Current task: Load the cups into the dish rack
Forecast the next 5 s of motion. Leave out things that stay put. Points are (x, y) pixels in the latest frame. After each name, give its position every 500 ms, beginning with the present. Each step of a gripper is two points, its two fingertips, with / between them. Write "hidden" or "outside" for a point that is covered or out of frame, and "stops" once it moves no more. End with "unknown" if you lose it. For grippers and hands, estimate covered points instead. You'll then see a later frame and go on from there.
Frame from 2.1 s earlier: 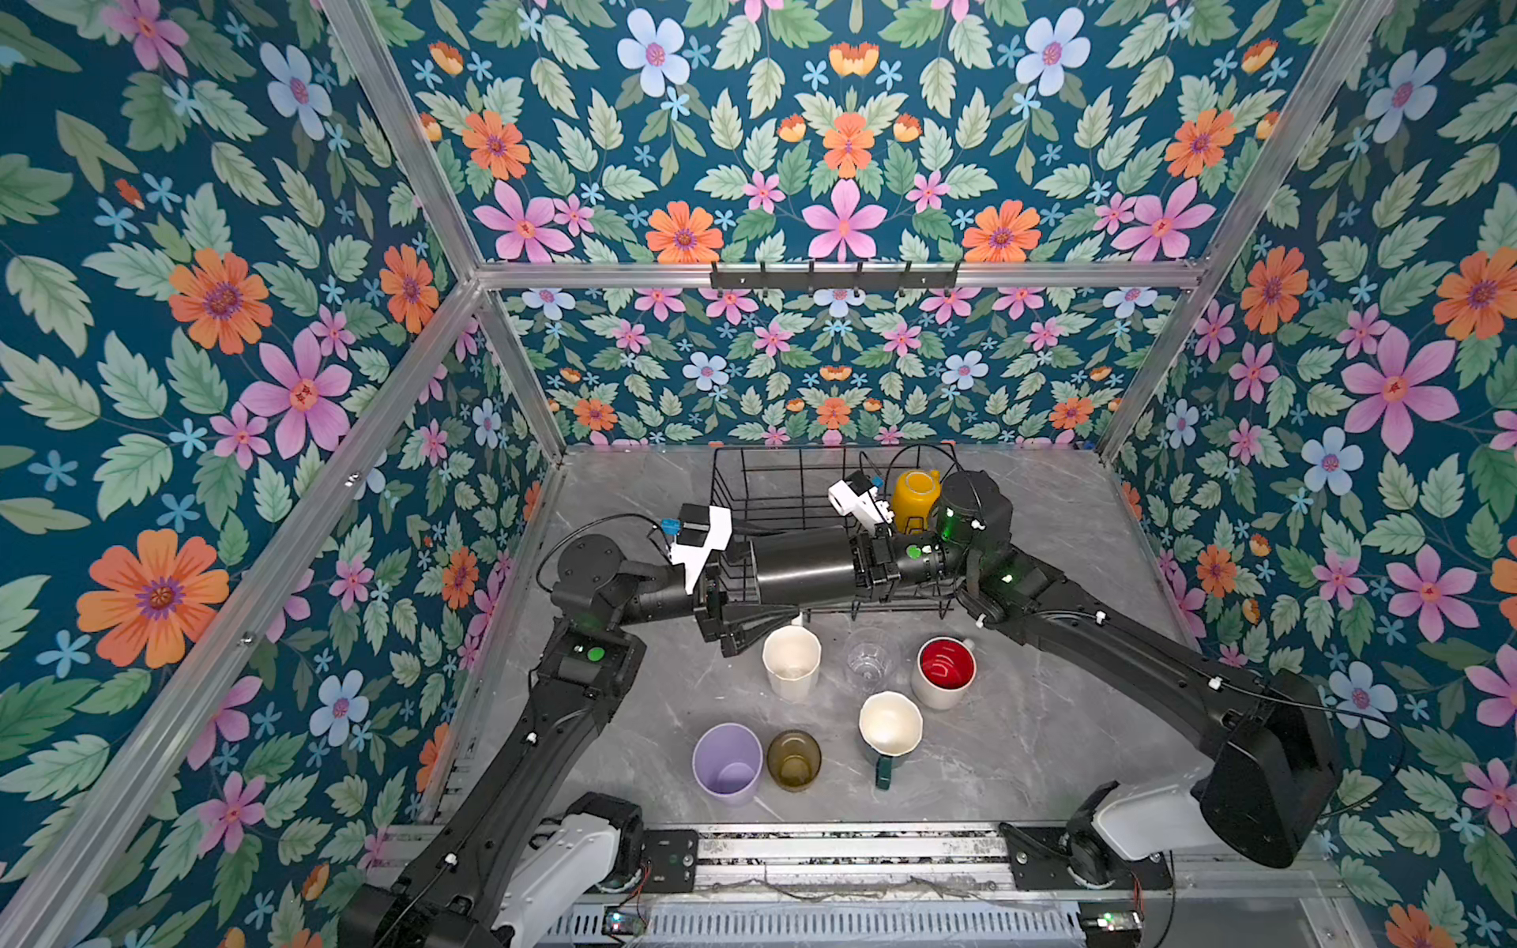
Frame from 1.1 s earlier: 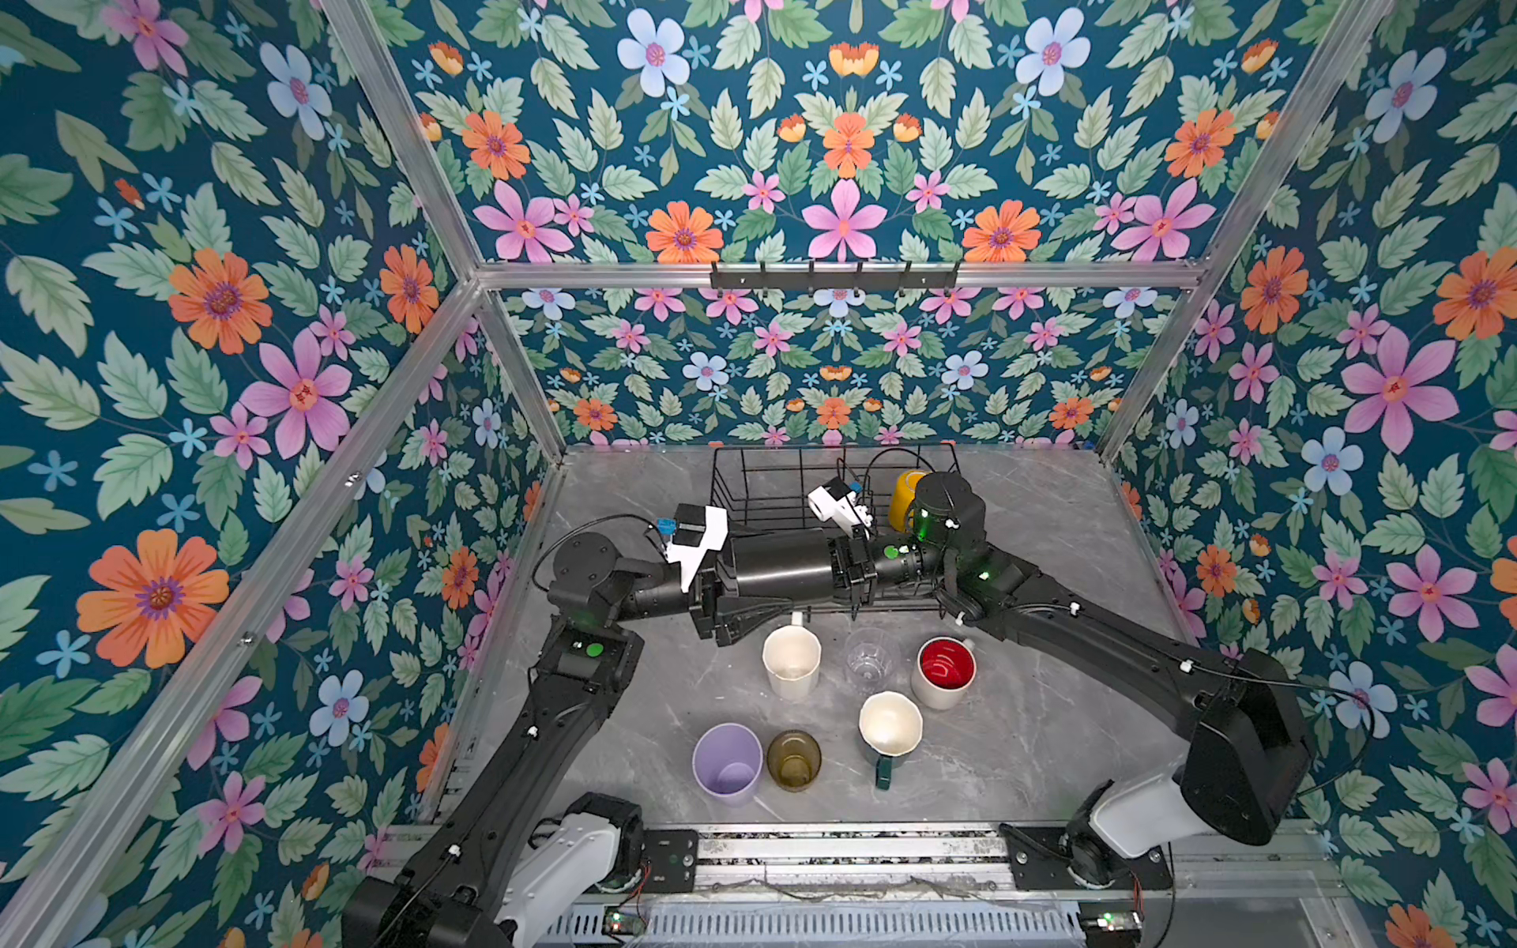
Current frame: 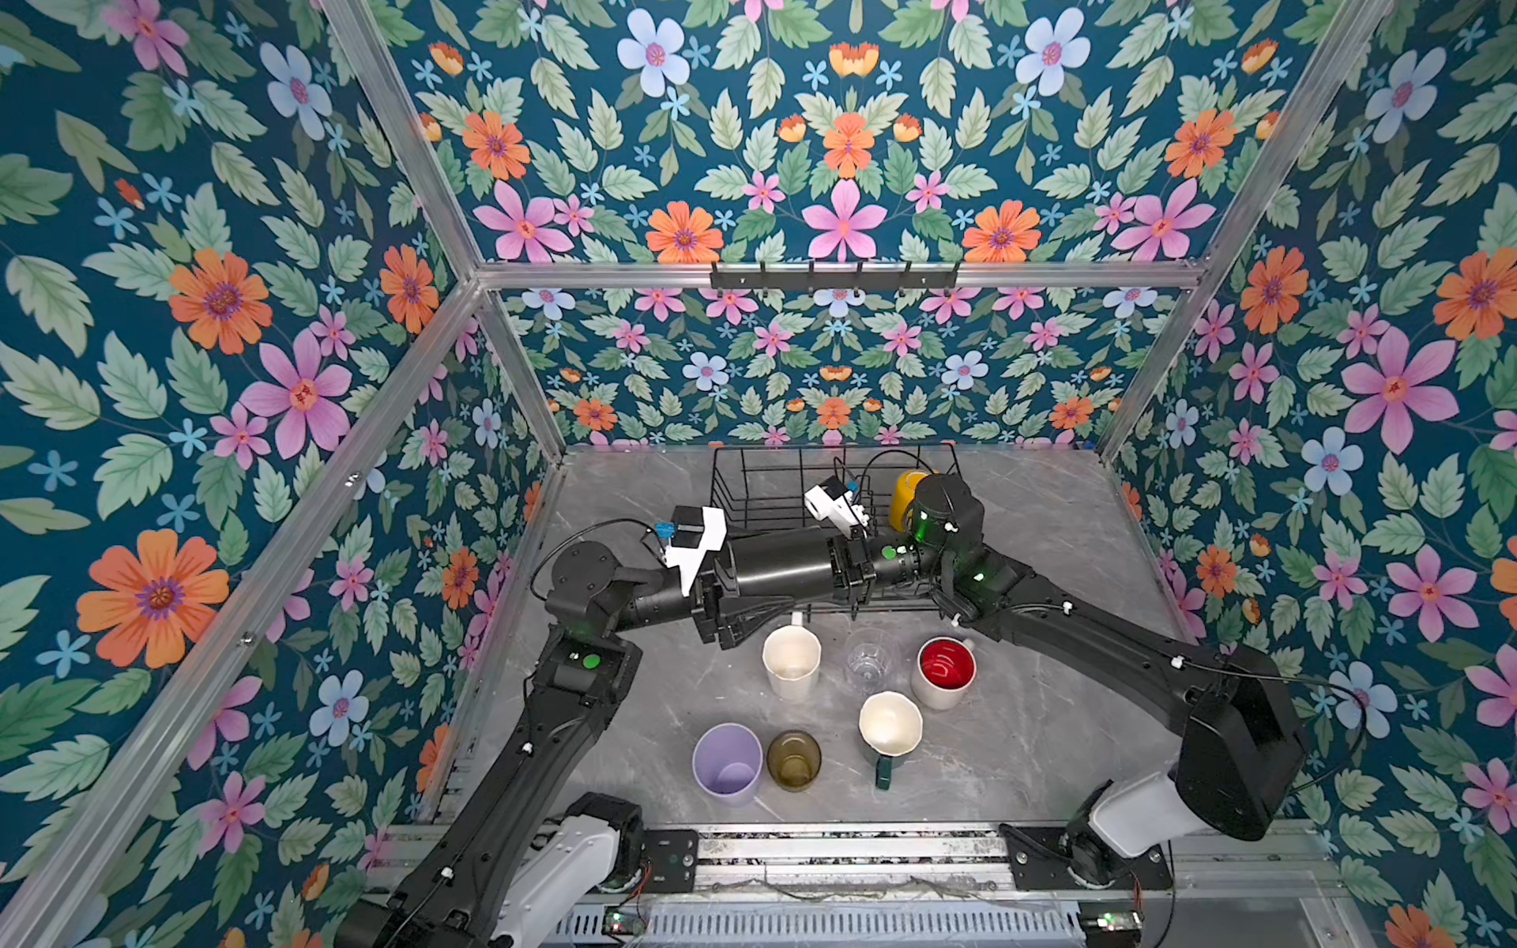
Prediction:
black mug: (782, 564) (779, 564) (776, 561) (770, 537) (764, 500) (761, 473) (761, 469) (761, 474) (762, 478) stops
robot's left gripper: (780, 539)/(793, 594) (777, 540)/(791, 592) (775, 538)/(791, 589) (761, 517)/(787, 558) (748, 480)/(784, 505) (735, 470)/(777, 476) (736, 472)/(780, 473) (739, 478)/(782, 476) (745, 487)/(787, 484) (744, 494)/(785, 491) (744, 501)/(785, 498)
robot's right gripper: (778, 580)/(779, 585) (781, 578)/(782, 585) (798, 575)/(798, 584) (866, 560)/(865, 573) (929, 563)/(955, 578) (962, 579)/(1003, 590) (977, 609)/(1021, 618) (981, 628)/(1025, 635) (975, 638)/(1017, 644) stops

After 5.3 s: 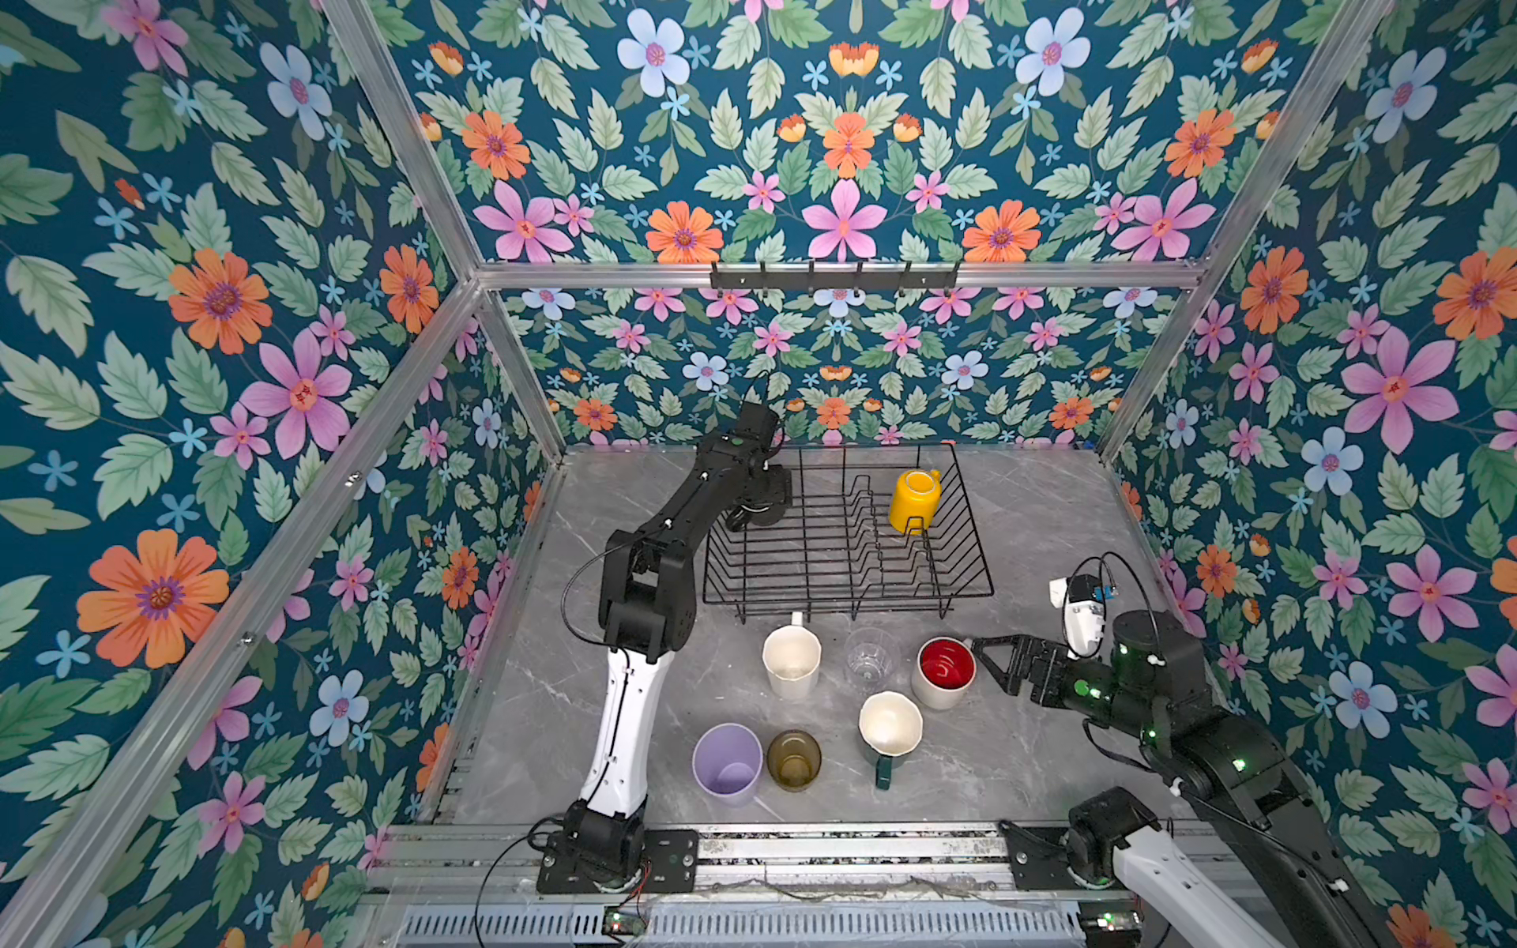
robot's left gripper: (744, 501)/(785, 497) (744, 501)/(785, 497) (745, 497)/(788, 493) (744, 496)/(790, 492) (744, 489)/(792, 486) (742, 478)/(792, 475) (724, 453)/(779, 451) (702, 455)/(763, 458) (701, 458)/(763, 465) (697, 461)/(760, 471) (698, 469)/(760, 480)
robot's right gripper: (972, 645)/(1013, 654) (971, 645)/(1012, 656) (972, 652)/(1015, 666) (971, 655)/(1013, 669) (969, 661)/(1012, 675) (970, 664)/(1012, 678) (963, 670)/(1000, 682) (954, 669)/(987, 677) (952, 664)/(978, 670) (959, 666)/(963, 666) (977, 673)/(981, 674)

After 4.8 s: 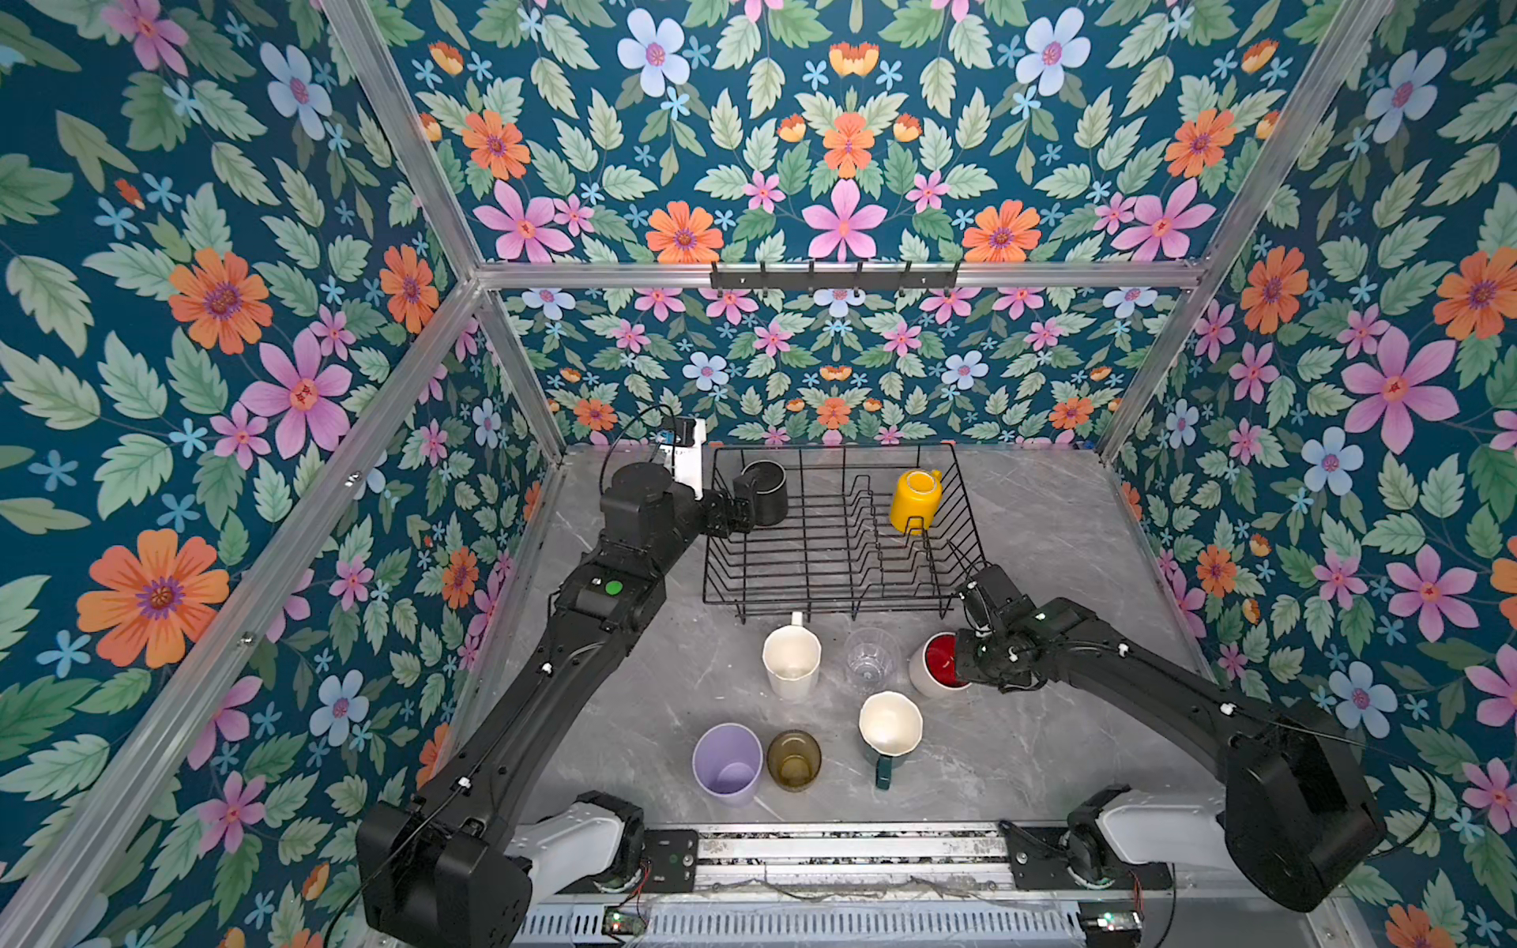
white mug with red interior: (943, 666) (954, 655) (934, 609) (897, 562) (868, 553) (837, 557) (814, 559) (805, 558) (803, 555) (800, 550) (796, 529)
robot's left gripper: (696, 464)/(759, 474) (722, 473)/(779, 494) (780, 491)/(816, 537) (804, 515)/(823, 568) (807, 520)/(823, 575) (808, 522)/(822, 579) (809, 526)/(821, 585) (813, 533)/(820, 582) (812, 530)/(820, 580) (806, 525)/(818, 576) (796, 504)/(818, 551)
robot's right gripper: (967, 669)/(970, 670) (993, 663)/(997, 664) (948, 618)/(950, 620) (910, 572)/(910, 574) (877, 559)/(877, 561) (845, 564)/(845, 566) (820, 568)/(821, 570) (812, 568)/(812, 570) (810, 566)/(810, 568) (810, 564)/(810, 572) (878, 554)/(884, 570)

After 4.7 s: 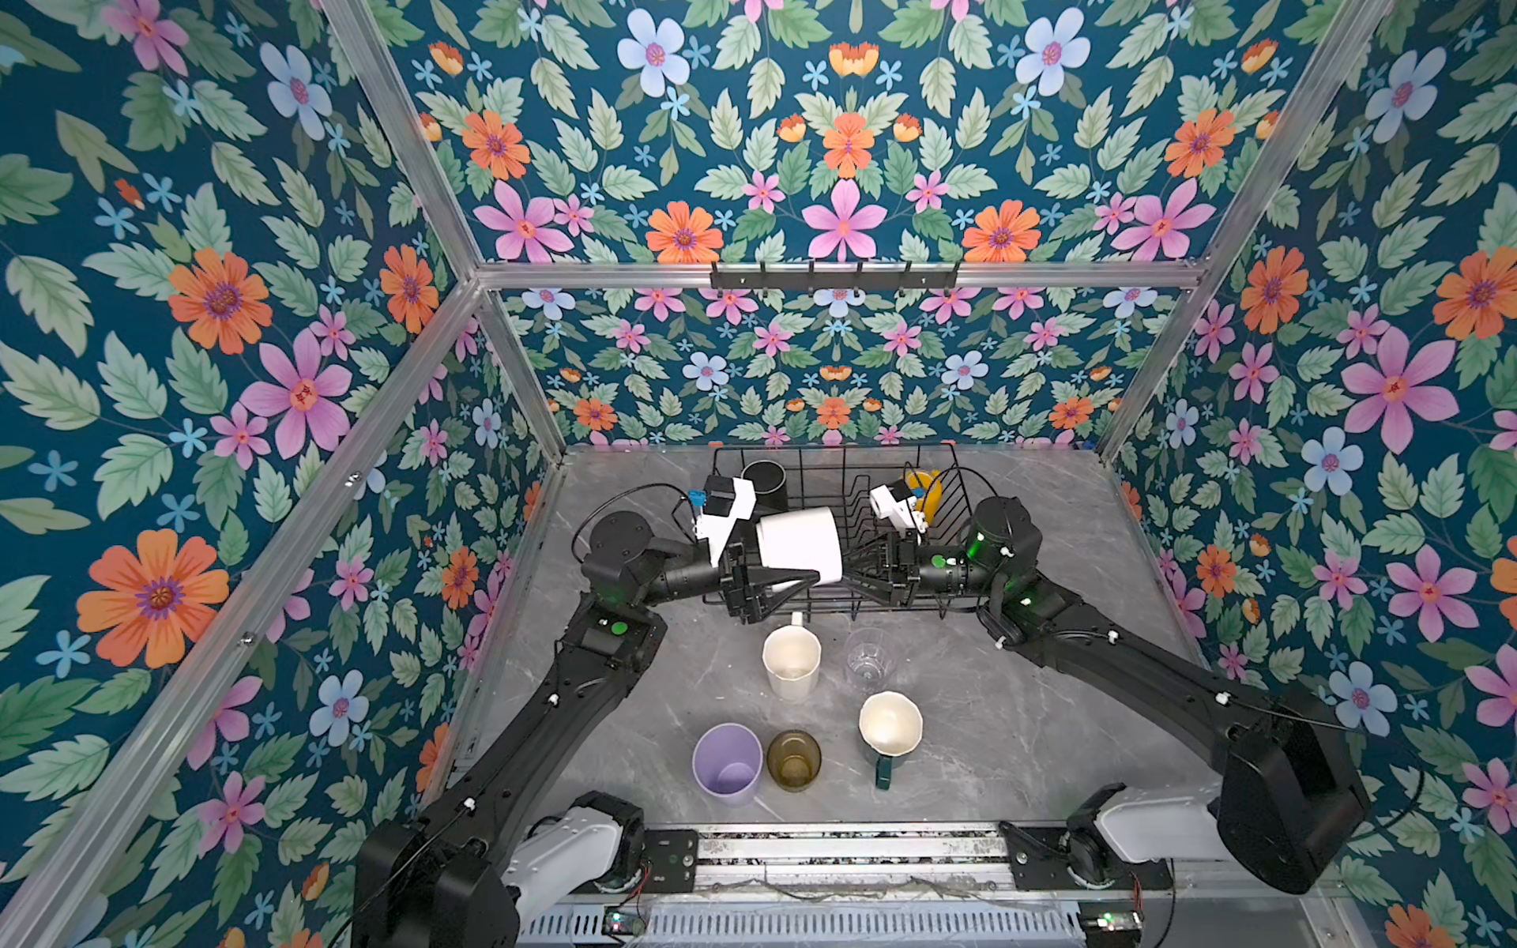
white mug with red interior: (799, 547) (798, 513) (801, 474) (823, 467) (822, 474) (820, 480) stops
robot's left gripper: (803, 520)/(817, 571) (790, 491)/(819, 529) (786, 464)/(825, 485) (803, 454)/(846, 469) (809, 469)/(851, 482) (806, 478)/(847, 491) (804, 484)/(845, 497) stops
robot's right gripper: (828, 560)/(829, 571) (903, 564)/(919, 582) (922, 584)/(953, 599) (932, 602)/(966, 616) (941, 616)/(977, 630) (944, 625)/(978, 642) stops

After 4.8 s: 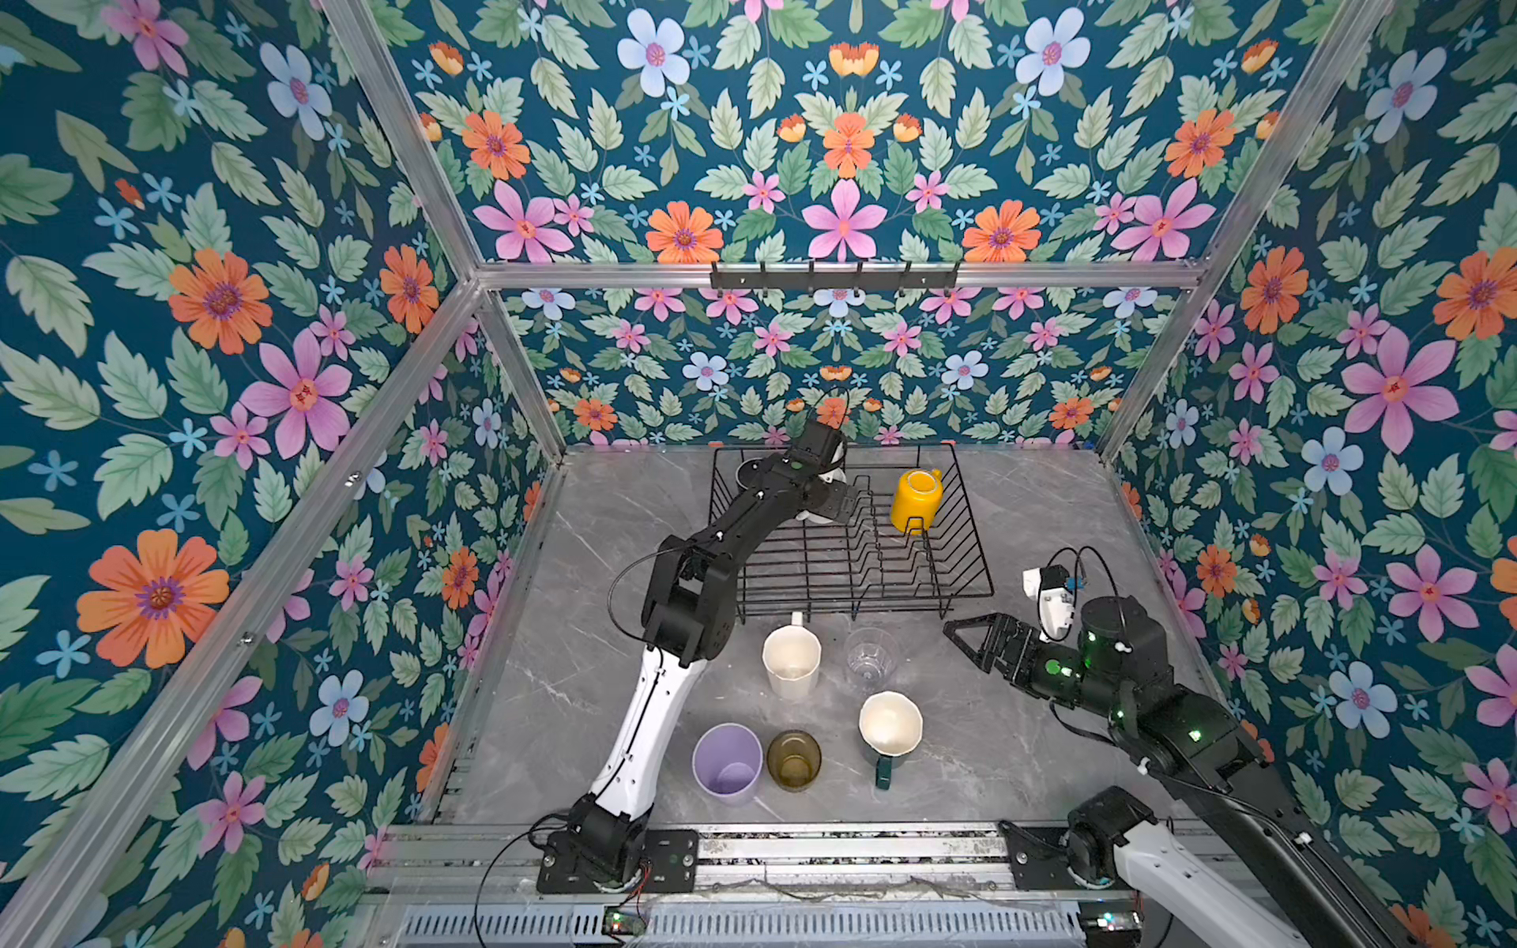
clear glass cup: (868, 661) (868, 661) (868, 661) (868, 661) (868, 661) (868, 661) (875, 653) (889, 638) (912, 605) (915, 562) (896, 550)
robot's left gripper: (802, 492)/(847, 506) (801, 479)/(849, 494) (787, 449)/(841, 463) (735, 459)/(797, 470) (706, 470)/(771, 477) (702, 472)/(768, 479) (702, 472)/(768, 479) (709, 470)/(774, 478) (754, 471)/(810, 492) (831, 506)/(851, 555) (843, 517)/(854, 568)
robot's right gripper: (945, 628)/(978, 647) (950, 627)/(986, 646) (928, 645)/(967, 653) (906, 646)/(944, 650) (884, 649)/(917, 650) (887, 652)/(897, 652) (897, 651)/(900, 650) (911, 637)/(914, 637) (940, 618)/(942, 619) (938, 573)/(938, 575) (917, 554)/(917, 556)

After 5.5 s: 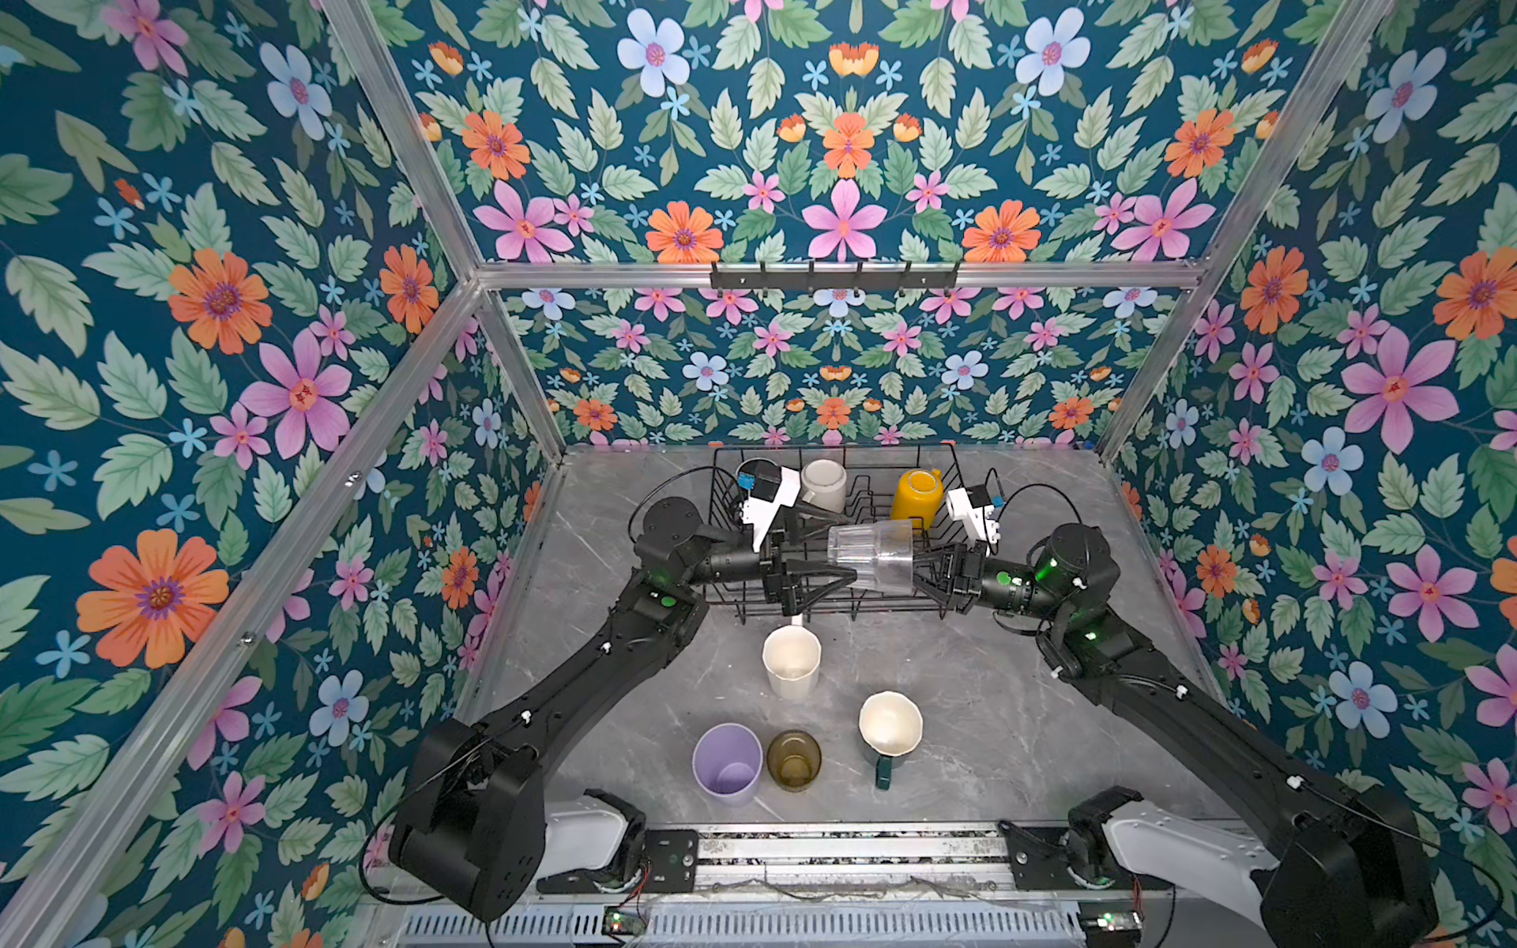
clear glass cup: (872, 557) (854, 557) (844, 553) (847, 549) (851, 546) (842, 515) (822, 496) (820, 491) (843, 491) (858, 494) (866, 501)
robot's left gripper: (845, 519)/(854, 571) (849, 523)/(852, 577) (853, 529)/(851, 571) (852, 524)/(849, 563) (851, 525)/(848, 563) (836, 500)/(845, 537) (809, 467)/(839, 486) (804, 466)/(839, 477) (830, 464)/(868, 478) (847, 471)/(883, 487) (850, 484)/(885, 500)
robot's right gripper: (890, 560)/(890, 561) (867, 561)/(866, 562) (862, 557)/(861, 558) (861, 556)/(861, 557) (862, 556)/(859, 565) (902, 551)/(902, 565) (966, 581)/(989, 607) (972, 591)/(1003, 620) (970, 593)/(1002, 620) (965, 601)/(997, 628) (964, 605)/(995, 633)

